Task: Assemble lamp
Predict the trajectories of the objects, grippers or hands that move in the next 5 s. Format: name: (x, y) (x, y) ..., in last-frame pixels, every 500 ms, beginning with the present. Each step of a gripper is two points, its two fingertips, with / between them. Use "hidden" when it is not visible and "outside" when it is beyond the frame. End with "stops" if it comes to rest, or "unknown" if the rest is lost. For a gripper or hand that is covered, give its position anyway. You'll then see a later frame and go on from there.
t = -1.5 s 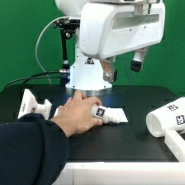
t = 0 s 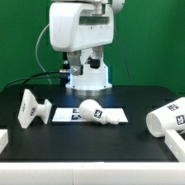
gripper: (78, 73)/(93, 68) (65, 79)/(72, 76) (65, 81)/(71, 79) (51, 83)/(55, 83) (53, 85)/(57, 83) (50, 74)/(55, 74) (52, 83)/(51, 78) (49, 91)/(49, 83) (37, 107)/(34, 98) (38, 114)/(35, 103) (36, 112)/(34, 105)

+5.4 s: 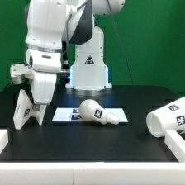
white lamp base: (28, 110) (28, 110) (25, 110) (23, 109) (24, 109) (23, 109) (22, 109) (23, 108) (19, 103) (22, 101) (25, 100)
gripper: (35, 109)/(34, 105) (34, 105)/(34, 105) (32, 105)/(32, 105) (32, 110)/(30, 104) (34, 111)/(31, 101) (27, 113)/(26, 104) (29, 119)/(27, 108) (28, 115)/(27, 111) (24, 110)/(25, 106) (28, 109)/(31, 103) (28, 109)/(32, 104)

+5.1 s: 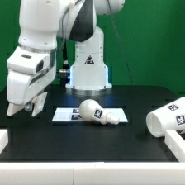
white lamp base: (25, 100) (31, 101) (33, 103) (35, 105) (37, 107) (37, 111) (38, 114) stops
gripper: (29, 109)/(33, 104) (33, 108)/(41, 104) (33, 109)/(42, 105) (34, 114)/(46, 111) (34, 115)/(46, 112) (31, 119)/(44, 117) (32, 123)/(45, 121) (24, 124)/(52, 120) (26, 115)/(55, 110) (26, 114)/(55, 109) (27, 113)/(57, 111)

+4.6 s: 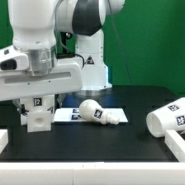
white lamp base: (38, 114) (38, 114) (38, 114) (38, 114) (38, 114) (38, 114) (38, 114) (38, 114) (38, 114) (39, 114) (45, 107)
gripper: (24, 112)/(54, 108) (27, 113)/(58, 111) (24, 110)/(55, 108) (30, 110)/(61, 109) (26, 111)/(57, 110) (27, 111)/(57, 111) (20, 116)/(51, 116) (24, 119)/(54, 118) (27, 121)/(56, 120) (31, 121)/(53, 120) (32, 120)/(54, 119)

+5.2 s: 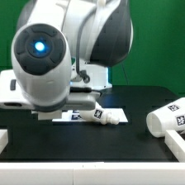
white lamp base: (49, 102) (59, 91) (78, 100) (95, 110) (103, 124) (112, 133) (122, 143) (123, 147) (127, 150) (146, 152) (159, 153)
gripper: (38, 110)/(60, 110) (45, 93)/(70, 93) (51, 95)/(78, 94) (75, 94)/(104, 94) (92, 106)/(121, 106) (114, 120)/(143, 121) (118, 130)/(147, 131) (119, 130)/(147, 131) (112, 132)/(142, 132) (139, 136)/(168, 134) (151, 136)/(180, 134)

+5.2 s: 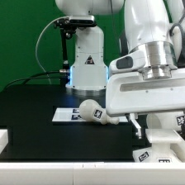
gripper: (150, 136)/(180, 134) (144, 135)/(183, 132) (135, 108)/(173, 104) (133, 111)/(171, 107) (121, 106)/(158, 102) (117, 107)/(150, 103) (112, 106)/(143, 103) (104, 99)/(130, 96) (102, 99)/(128, 96) (87, 103)/(108, 99) (94, 105)/(113, 102)

